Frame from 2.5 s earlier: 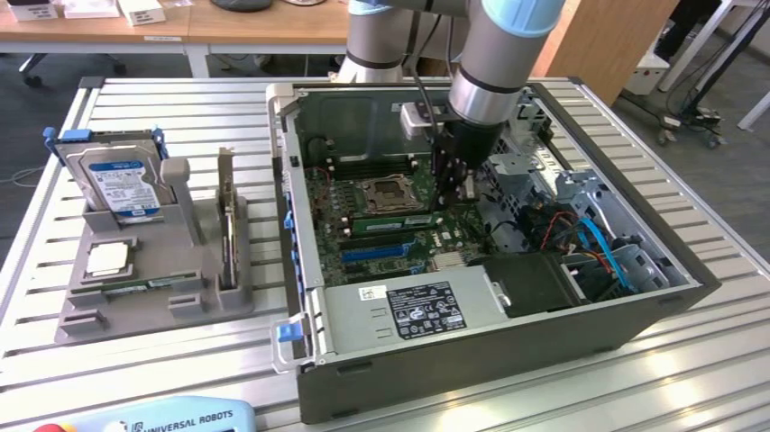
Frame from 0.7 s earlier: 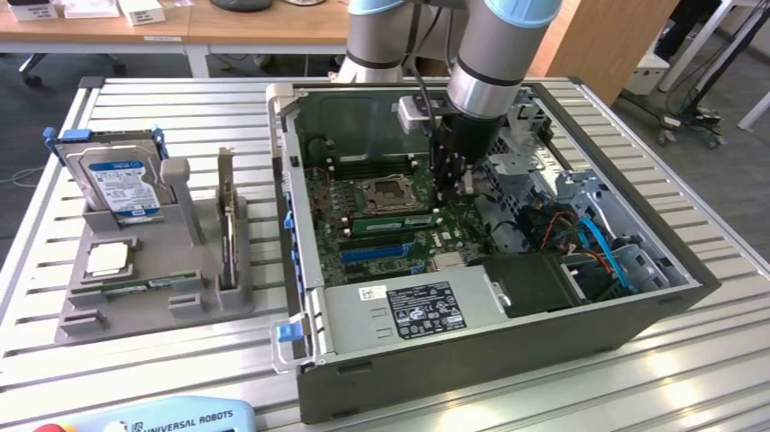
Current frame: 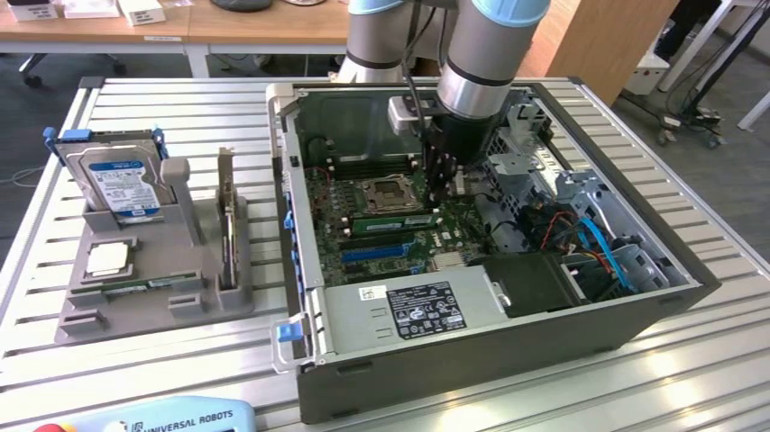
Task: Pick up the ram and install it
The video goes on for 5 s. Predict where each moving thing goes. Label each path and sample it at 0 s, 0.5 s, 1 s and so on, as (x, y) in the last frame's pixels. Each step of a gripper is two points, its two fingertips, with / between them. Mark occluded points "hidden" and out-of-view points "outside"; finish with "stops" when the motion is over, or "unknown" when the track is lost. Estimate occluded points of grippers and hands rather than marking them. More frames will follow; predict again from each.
gripper: (431, 205)/(431, 205) (423, 206)/(423, 206) (416, 207)/(416, 207) (409, 207)/(409, 207) (401, 208)/(401, 208) (394, 209)/(394, 209) (388, 209)/(388, 210) (383, 210)/(383, 210) stops

